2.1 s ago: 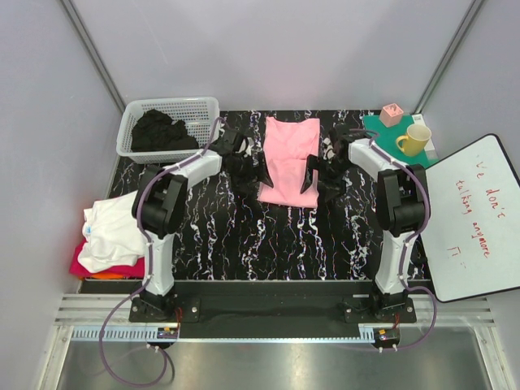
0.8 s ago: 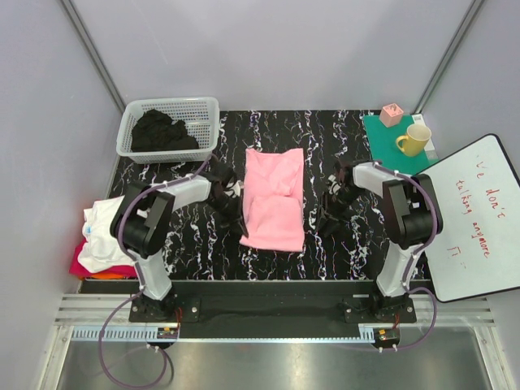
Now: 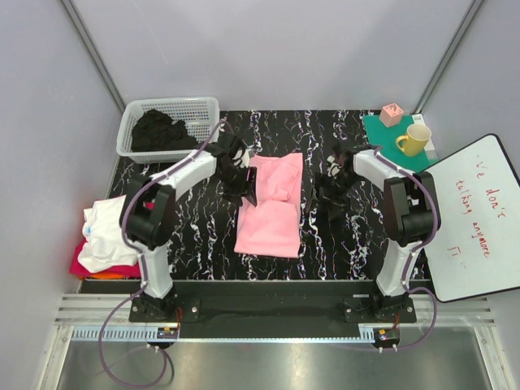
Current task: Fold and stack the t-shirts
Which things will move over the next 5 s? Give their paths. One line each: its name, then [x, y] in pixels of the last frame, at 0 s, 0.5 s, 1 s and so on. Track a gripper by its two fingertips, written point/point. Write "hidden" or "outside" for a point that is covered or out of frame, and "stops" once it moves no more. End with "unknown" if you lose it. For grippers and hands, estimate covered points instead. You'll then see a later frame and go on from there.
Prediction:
pink t-shirt: [271, 206] [271, 206] [264, 206] [262, 205] [262, 205] [262, 205] [262, 205] [262, 205] [260, 205] [262, 193] [263, 171]
robot's left gripper: [243, 205]/[256, 204] [255, 201]/[255, 201] [241, 203]/[241, 203] [225, 201]/[249, 201] [211, 239]/[234, 237] [223, 242]/[242, 238] [228, 243]/[245, 237] [228, 246]/[244, 240] [234, 248]/[234, 248] [239, 218]/[239, 218] [248, 190]/[248, 190]
robot's right gripper: [308, 212]/[329, 219] [308, 211]/[329, 218] [308, 211]/[329, 218] [306, 206]/[328, 214] [280, 236]/[303, 238] [279, 241]/[298, 244] [279, 244]/[300, 249] [276, 246]/[290, 254] [277, 249]/[277, 249] [278, 230]/[278, 230] [286, 188]/[286, 188]

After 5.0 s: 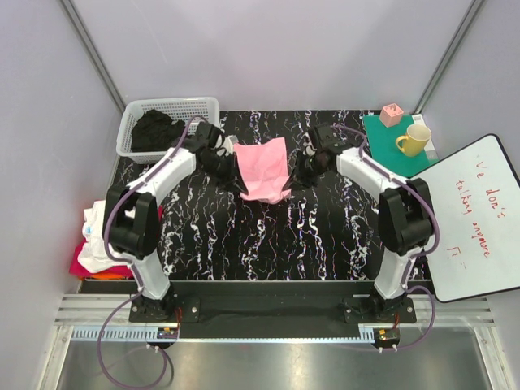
pink t-shirt: [263, 171] [262, 159] [262, 188] [261, 199] [261, 183] [257, 170] stops
robot's left gripper: [247, 192]/[247, 192] [253, 175]/[253, 175] [244, 219]/[244, 219] [239, 233]/[239, 233] [250, 200]/[250, 200] [242, 180]/[242, 180] [227, 180]/[241, 168] [218, 169]/[237, 161] [232, 158]/[232, 158] [236, 151]/[236, 151] [237, 171]/[237, 171]
robot's right gripper: [285, 190]/[286, 190] [282, 170]/[282, 170] [294, 216]/[294, 216] [288, 224]/[288, 224] [277, 185]/[278, 186] [267, 155]/[269, 156] [260, 159]/[277, 166] [280, 131]/[301, 137] [292, 175]/[314, 182] [296, 179]/[318, 187] [297, 181]/[319, 189]

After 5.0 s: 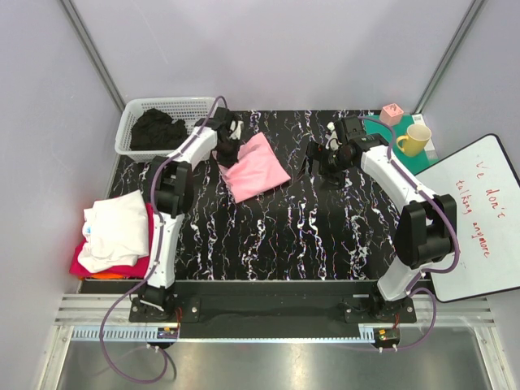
pink t-shirt: [254, 168] [260, 202] [253, 220] [251, 225] [251, 225] [251, 225] [243, 216] [235, 219] stops
robot's left gripper: [237, 171]/[237, 171] [250, 210]/[250, 210] [242, 228]/[242, 228] [234, 216]/[258, 220] [247, 218]/[268, 223] [258, 220]/[258, 220] [242, 202]/[242, 202] [213, 216]/[221, 216] [216, 199]/[218, 199] [242, 234]/[242, 234] [231, 237]/[231, 237]
robot's right gripper: [297, 181]/[319, 189] [298, 182]/[321, 190] [298, 183]/[320, 191] [299, 191]/[321, 201] [299, 191]/[321, 200] [299, 193]/[321, 202] [298, 196]/[320, 205] [298, 197]/[319, 206] [297, 200]/[319, 209] stops

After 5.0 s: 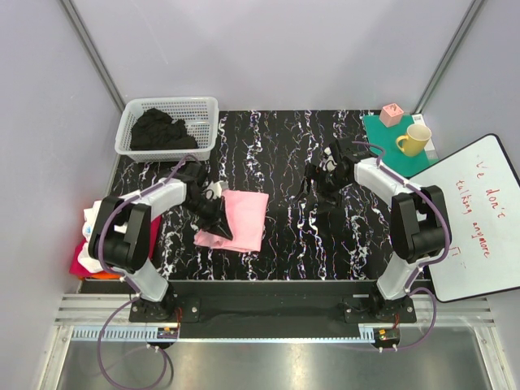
pink t-shirt: [234, 220] [231, 220] [231, 220] [231, 220] [231, 220] [232, 221] [239, 226] [213, 215] [181, 217] [150, 206] [134, 217]
robot's left gripper: [233, 237]/[233, 237] [212, 239]/[212, 239] [213, 219]/[221, 215] [201, 210]/[222, 202] [193, 212]/[216, 206] [200, 219]/[222, 212] [225, 228]/[226, 228] [202, 211]/[203, 211] [173, 213]/[174, 213] [144, 199]/[145, 199] [124, 214]/[125, 214]
robot's right gripper: [296, 202]/[317, 211] [296, 202]/[317, 212] [296, 204]/[317, 213] [295, 199]/[315, 209] [294, 200]/[314, 210] [293, 199]/[314, 209] [293, 198]/[313, 208] [296, 190]/[317, 199] [297, 200]/[318, 207] [298, 207]/[319, 214] [297, 209]/[317, 216]

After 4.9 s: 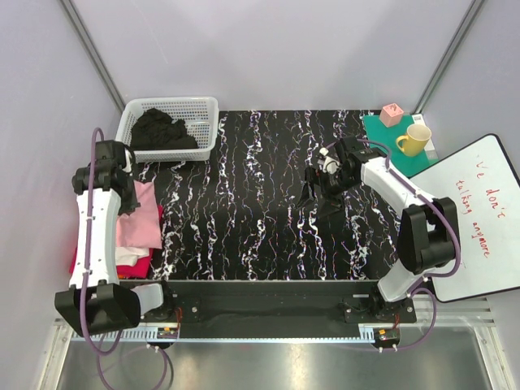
pink t-shirt: [135, 216] [128, 222] [122, 220] [122, 221] [122, 223] [122, 223] [123, 227] [118, 230] [115, 233] stops
robot's left gripper: [125, 213]/[126, 213] [109, 224]/[110, 223] [98, 222]/[99, 221] [88, 236]/[114, 216] [133, 217]/[146, 207] [159, 204]/[159, 204] [168, 209]/[168, 209] [153, 217]/[153, 217] [156, 173]/[156, 173] [130, 216]/[130, 216] [123, 221]/[123, 221]
robot's right gripper: [297, 209]/[317, 216] [297, 210]/[317, 217] [297, 212]/[318, 219] [298, 212]/[319, 219] [298, 214]/[319, 220] [300, 220]/[321, 227] [302, 223]/[323, 230] stops

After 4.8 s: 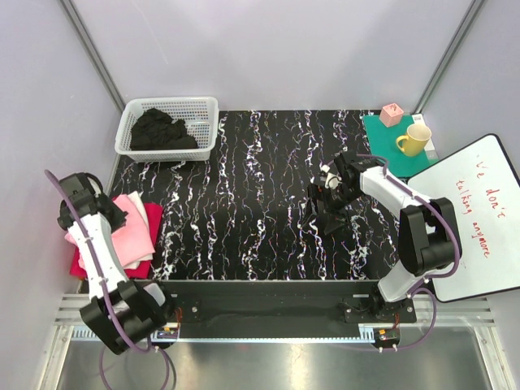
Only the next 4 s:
pink t-shirt: [114, 235] [116, 234] [118, 233] [120, 232] [122, 229] [123, 225] [122, 222] [118, 222] [117, 224]
robot's left gripper: [122, 223]/[122, 223] [140, 215]/[140, 215] [161, 206]/[161, 206] [175, 202]/[175, 202] [154, 199]/[154, 199] [136, 202]/[136, 202] [153, 165]/[152, 164] [206, 163]/[220, 158] [203, 207]/[229, 210]
robot's right gripper: [303, 226]/[324, 232] [303, 227]/[324, 233] [304, 228]/[325, 235] [303, 228]/[324, 236] [303, 228]/[324, 235] [303, 229]/[325, 237] [303, 230]/[324, 237] [304, 221]/[327, 228] [317, 199]/[343, 203]

